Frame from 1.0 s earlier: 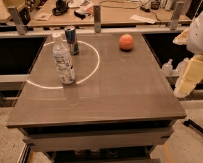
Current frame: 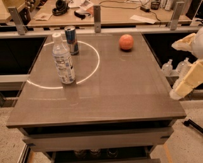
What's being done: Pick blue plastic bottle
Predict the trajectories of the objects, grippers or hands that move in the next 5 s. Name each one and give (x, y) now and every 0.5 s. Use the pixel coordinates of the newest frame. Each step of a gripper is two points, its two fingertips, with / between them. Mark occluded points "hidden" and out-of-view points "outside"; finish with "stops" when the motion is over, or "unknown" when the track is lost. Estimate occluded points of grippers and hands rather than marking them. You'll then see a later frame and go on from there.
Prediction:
robot gripper: (172, 46)/(172, 96) (161, 46)/(163, 100) (148, 48)/(152, 103) (136, 49)/(138, 106) (123, 51)/(125, 109) (115, 54)/(115, 106) (108, 57)/(104, 103) (99, 58)/(94, 99) (86, 53)/(84, 94) (79, 51)/(75, 89) (72, 51)/(65, 85)

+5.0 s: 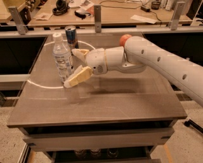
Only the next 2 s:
clear plastic water bottle: (63, 60) (63, 60) (63, 58) (63, 55) (63, 52)
robot gripper: (72, 51)/(65, 85) (65, 51)/(58, 81) (62, 50)/(56, 75) (61, 49)/(56, 69) (59, 48)/(56, 62)

